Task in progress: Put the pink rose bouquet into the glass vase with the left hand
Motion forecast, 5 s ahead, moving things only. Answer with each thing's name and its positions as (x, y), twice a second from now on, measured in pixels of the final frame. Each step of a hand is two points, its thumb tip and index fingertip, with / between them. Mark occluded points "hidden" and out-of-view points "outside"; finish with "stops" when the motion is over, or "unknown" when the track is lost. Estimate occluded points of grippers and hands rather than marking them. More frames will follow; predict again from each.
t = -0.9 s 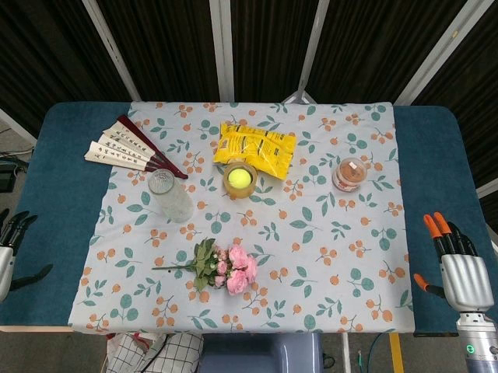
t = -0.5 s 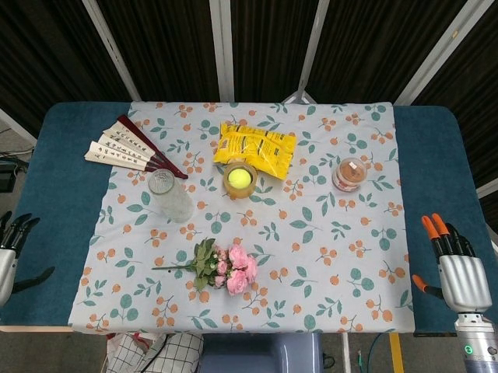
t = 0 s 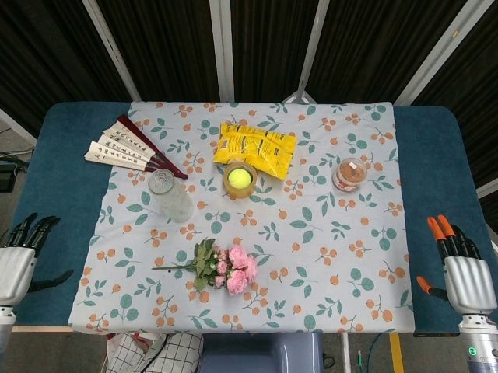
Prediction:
pink rose bouquet: (221, 267) (221, 267) (221, 267) (221, 267) (222, 266) (225, 261) (222, 231) (220, 184) (201, 141) (168, 134) (165, 147)
left robot hand: (73, 270)/(60, 218) (130, 279)/(131, 227) (174, 283)/(180, 231) (209, 285)/(218, 236) (224, 286)/(233, 241) (226, 276)/(234, 240) (218, 248)/(224, 208) (208, 209)/(212, 156) (183, 173)/(184, 109) (156, 166)/(156, 113) (153, 176)/(154, 127)
right robot hand: (418, 277)/(430, 218) (416, 277)/(428, 218) (420, 277)/(432, 217) (423, 275)/(437, 216) (424, 273)/(440, 214) (423, 273)/(440, 213) (420, 274)/(436, 214) stops

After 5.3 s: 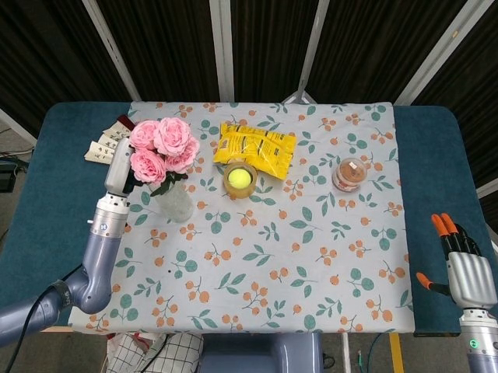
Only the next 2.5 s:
pink rose bouquet: (163, 155) (160, 169) (160, 177) (155, 181) (145, 187) (142, 187)
left robot hand: (152, 183)/(153, 135) (148, 193)/(158, 142) (145, 201)/(160, 143) (127, 214)/(132, 157) (87, 240)/(80, 189) (61, 267)/(48, 221)
right robot hand: (417, 273)/(433, 214) (416, 274)/(432, 215) (413, 275)/(428, 216) (410, 276)/(422, 217) (407, 277)/(418, 218) (406, 277)/(415, 218)

